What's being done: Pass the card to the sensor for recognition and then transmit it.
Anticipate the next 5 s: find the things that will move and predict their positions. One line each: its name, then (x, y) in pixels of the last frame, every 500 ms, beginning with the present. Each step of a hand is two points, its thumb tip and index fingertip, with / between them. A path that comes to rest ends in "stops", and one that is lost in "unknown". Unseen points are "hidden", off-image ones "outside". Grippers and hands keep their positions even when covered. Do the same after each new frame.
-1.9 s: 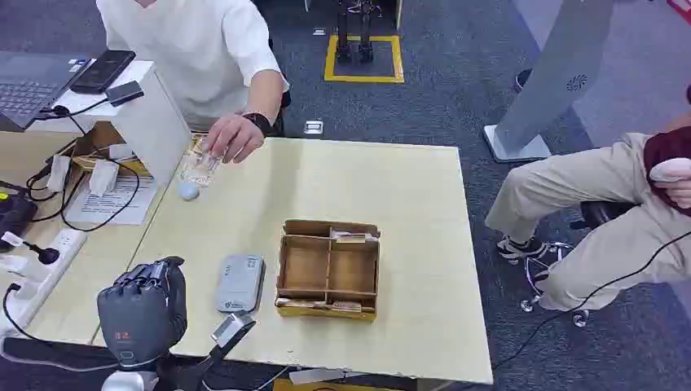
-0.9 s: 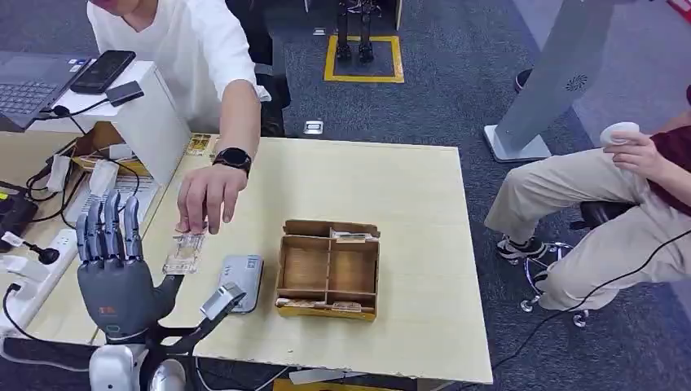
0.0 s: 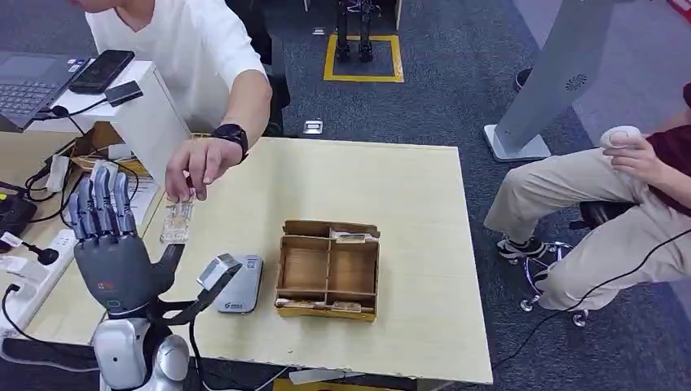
pale printed card: (178, 217) (165, 211) (164, 211) (163, 211) (169, 233) (175, 256) (183, 276) (201, 286) (220, 296) (226, 297) (226, 286)
gray card reader: (240, 283) (240, 283) (240, 283) (240, 283) (240, 283) (240, 283) (239, 283) (233, 286) (227, 288) stops
gray robot hand: (177, 244)/(122, 175) (173, 226)/(149, 191) (168, 214)/(147, 198) (163, 203)/(146, 205) (169, 227)/(153, 228) (175, 252)/(160, 250) (183, 273)/(170, 270) (202, 284)/(192, 281) (221, 295)/(213, 292) (230, 300)/(222, 294) (228, 292)/(217, 283)
human hand with watch on the right: (172, 197)/(184, 199) (163, 190)/(175, 192) (192, 193)/(200, 196) (220, 195)/(226, 200) (224, 198)/(231, 205) (229, 200)/(236, 210) (231, 206)/(238, 218) (225, 223)/(232, 238) (219, 241)/(226, 258) stops
human hand holding controller: (613, 139)/(605, 152) (618, 145)/(608, 154) (619, 164)/(611, 174) (620, 183)/(613, 193) (616, 196)/(611, 206) (611, 209)/(609, 218) (608, 219)/(606, 228) (606, 220)/(605, 230) (605, 220)/(604, 231) (619, 204)/(609, 217) (642, 171)/(624, 184)

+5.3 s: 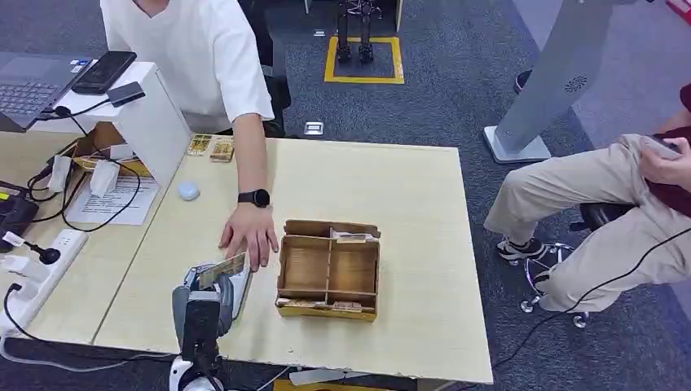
pale printed card: (222, 270) (207, 237) (206, 201) (212, 189) (220, 149) (221, 145) (221, 148) (221, 148) hidden hidden hidden
gray robot hand: (219, 278)/(205, 268) (209, 246)/(187, 239) (212, 209)/(192, 201) (223, 200)/(195, 192) (231, 210)/(164, 179) (236, 244)/(164, 190) (265, 297)/(208, 215) (296, 328)/(260, 246) (304, 329)/(289, 261) (304, 324)/(307, 265) (305, 323)/(314, 266)
human hand with watch on the right: (221, 245)/(227, 261) (204, 201)/(232, 225) (219, 187)/(225, 201) (230, 179)/(229, 192) (216, 131)/(227, 142) (210, 129)/(219, 137) (207, 140)/(211, 148) (207, 145)/(212, 154) stops
human hand on the left: outside outside outside outside outside outside (99, 40)/(87, 52) (79, 43)/(68, 56) outside outside outside
human hand holding controller: (661, 140)/(641, 150) (621, 128)/(599, 139) (602, 120)/(579, 133) (644, 121)/(618, 131) outside outside outside (686, 129)/(678, 140) (677, 131)/(670, 143) (664, 136)/(656, 147) (647, 140)/(640, 150)

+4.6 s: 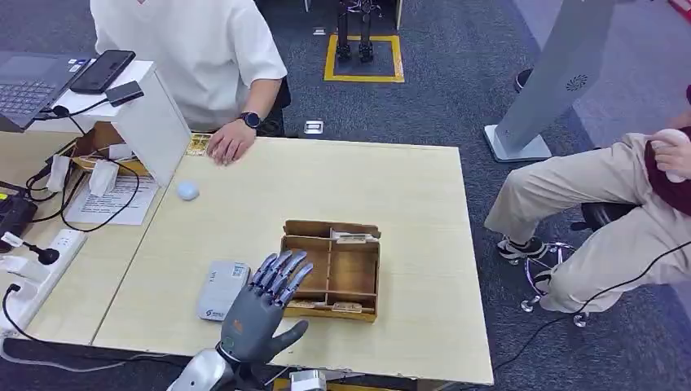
gray robot hand: (304, 323)/(311, 266) (305, 323)/(315, 266) (304, 323)/(317, 267) (304, 309)/(312, 276) (305, 300)/(307, 276) (304, 300)/(305, 266) (303, 301)/(304, 256) (280, 285)/(254, 235) (256, 273)/(209, 224) (253, 282)/(209, 236) (255, 286)/(198, 239)
human hand holding controller: (661, 137)/(653, 148) (643, 140)/(636, 151) (629, 144)/(622, 154) (625, 145)/(619, 155) (626, 145)/(621, 155) (629, 145)/(623, 156) (631, 146)/(624, 157) (634, 149)/(627, 160) (640, 154)/(633, 166) (654, 153)/(645, 165) (671, 141)/(661, 153)

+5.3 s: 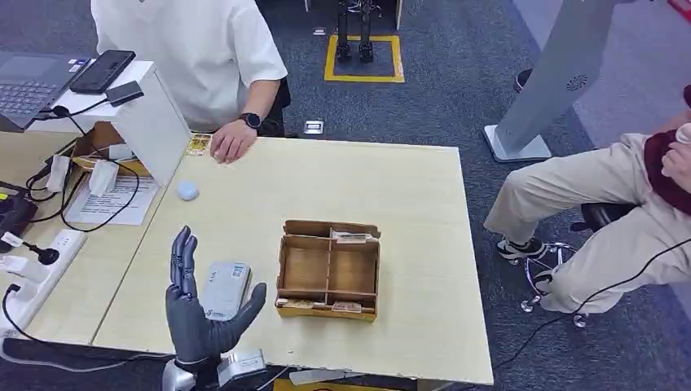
gray robot hand: (261, 285)/(193, 238) (294, 302)/(235, 251) (313, 323)/(281, 272) (316, 332)/(302, 283) (311, 331)/(311, 284) (305, 327)/(307, 280) (300, 326)/(302, 277) (298, 325)/(299, 278) (296, 323)/(297, 280) (299, 329)/(301, 281) (295, 320)/(294, 301)
human hand on the left: outside outside outside (121, 40)/(102, 57) (120, 38)/(102, 50) (119, 38)/(101, 53) (118, 39)/(101, 57) (121, 39)/(105, 59) (126, 38)/(110, 61) (127, 39)/(112, 66) (124, 35)/(106, 62)
human hand holding controller: (679, 137)/(669, 147) (668, 134)/(659, 148) (653, 142)/(645, 156) (643, 148)/(637, 161) (634, 154)/(627, 167) (627, 159)/(622, 172) (618, 162)/(616, 174) (609, 166)/(609, 177) (603, 169)/(603, 180) stops

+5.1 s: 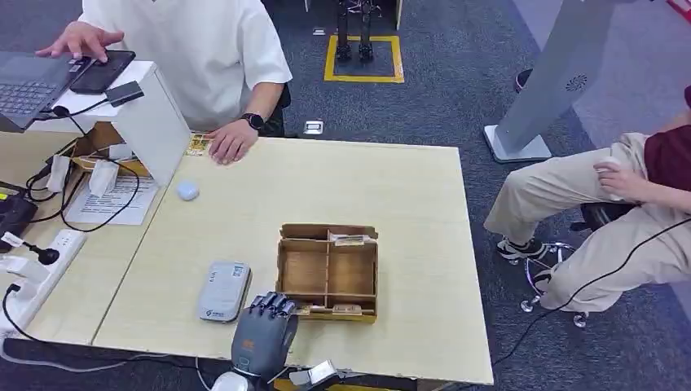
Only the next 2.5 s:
gold printed card: (292, 309) (290, 312) (294, 303) (288, 282) (245, 232) (228, 165)
gray robot hand: (294, 318)/(292, 306) (294, 316)/(294, 306) (295, 308)/(294, 297) (282, 286)/(276, 276) (240, 240)/(223, 230) (222, 173)/(202, 164)
human hand with watch on the right: (206, 136)/(211, 152) (206, 136)/(211, 152) (206, 136)/(211, 152) (208, 135)/(214, 151) (219, 136)/(230, 156) (239, 157)/(246, 192)
human hand on the left: (123, 35)/(105, 60) (126, 40)/(113, 67) (125, 40)/(110, 62) (119, 41)/(98, 46) (111, 40)/(94, 42) (103, 48)/(92, 53)
human hand holding controller: (598, 165)/(598, 176) (598, 164)/(598, 175) (621, 142)/(613, 153) (658, 111)/(626, 118) (624, 90)/(595, 99) (593, 83)/(564, 95)

